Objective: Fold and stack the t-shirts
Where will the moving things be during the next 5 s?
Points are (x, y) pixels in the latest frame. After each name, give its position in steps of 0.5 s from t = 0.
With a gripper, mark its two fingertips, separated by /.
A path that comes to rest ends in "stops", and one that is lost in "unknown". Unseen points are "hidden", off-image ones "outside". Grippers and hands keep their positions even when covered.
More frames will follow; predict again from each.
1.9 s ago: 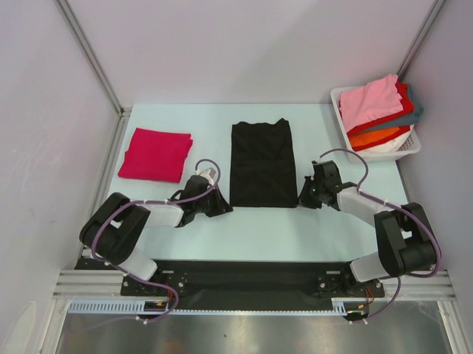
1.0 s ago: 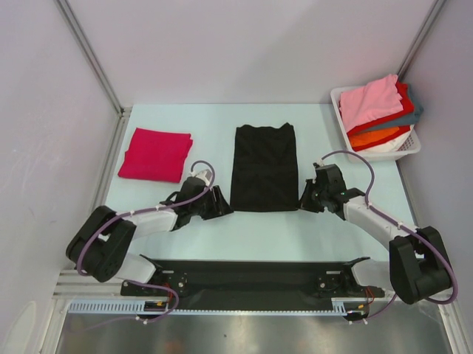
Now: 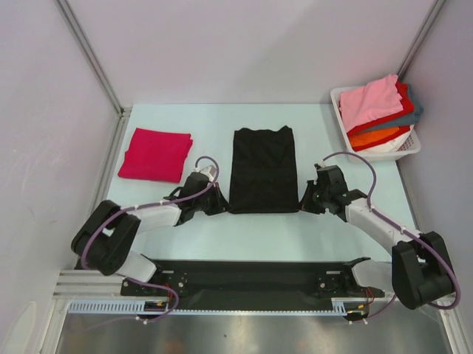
black t-shirt: (263, 172) (263, 164) (264, 156) (265, 154) (265, 152) stops
robot's left gripper: (231, 208)/(231, 208) (229, 186)/(229, 186) (232, 154)/(232, 154) (234, 135)/(234, 135) (223, 144)/(235, 135) (229, 138)/(238, 133) (236, 132)/(240, 130) (235, 132)/(239, 130) (237, 135)/(237, 135) (232, 132)/(232, 132) (229, 130)/(236, 126)
robot's right gripper: (298, 207)/(298, 207) (302, 179)/(302, 179) (303, 144)/(303, 144) (298, 131)/(298, 131) (291, 136)/(303, 144) (292, 132)/(297, 135) (292, 136)/(293, 136) (292, 131)/(292, 131) (291, 128)/(291, 128) (289, 125)/(289, 125) (282, 123)/(294, 129)

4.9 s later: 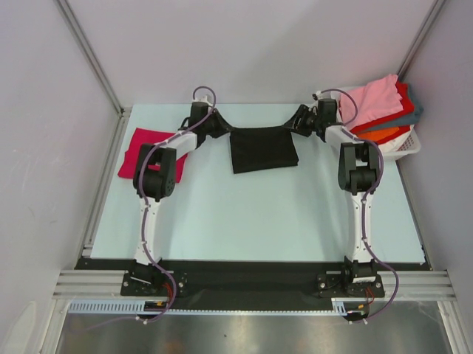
black t-shirt: (263, 149) (263, 149) (263, 149) (258, 156) (256, 162) (256, 163) (256, 162) (249, 168) (227, 161) (192, 150) (156, 157)
robot's left gripper: (232, 129)/(233, 129) (224, 141)/(235, 134) (229, 144)/(236, 140) (236, 142)/(236, 142) (227, 151)/(235, 147) (228, 145)/(236, 141) (233, 142)/(233, 142) (227, 147)/(227, 147) (210, 149)/(210, 149) (165, 129)/(165, 129) (115, 135)/(115, 135)
robot's right gripper: (285, 126)/(292, 129) (284, 129)/(294, 135) (283, 134)/(290, 137) (286, 147)/(287, 147) (281, 150)/(291, 156) (283, 144)/(291, 149) (285, 146)/(285, 146) (279, 152)/(279, 152) (263, 155)/(263, 155) (213, 136)/(213, 136) (172, 148)/(172, 148)

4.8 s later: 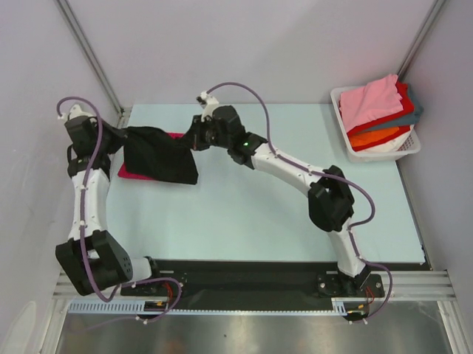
black t-shirt: (159, 156) (150, 161) (145, 160) (147, 156) (149, 154) (151, 153) (153, 152) stops
robot's left gripper: (125, 132)/(125, 132) (113, 142)/(113, 142) (112, 132)/(112, 132) (118, 133)/(118, 133) (118, 126)/(118, 126) (124, 128)/(124, 128) (125, 131)/(131, 120) (126, 128)/(133, 116) (173, 140)/(184, 131) (184, 172)/(197, 168) (181, 196)/(201, 197)
robot's right gripper: (181, 141)/(181, 141) (170, 152)/(170, 152) (169, 141)/(169, 141) (178, 135)/(178, 135) (179, 132)/(179, 132) (183, 133)/(183, 133) (184, 127)/(196, 132) (203, 138)/(215, 143) (238, 152)/(248, 157) (286, 169)/(302, 173) (316, 192)/(335, 199)

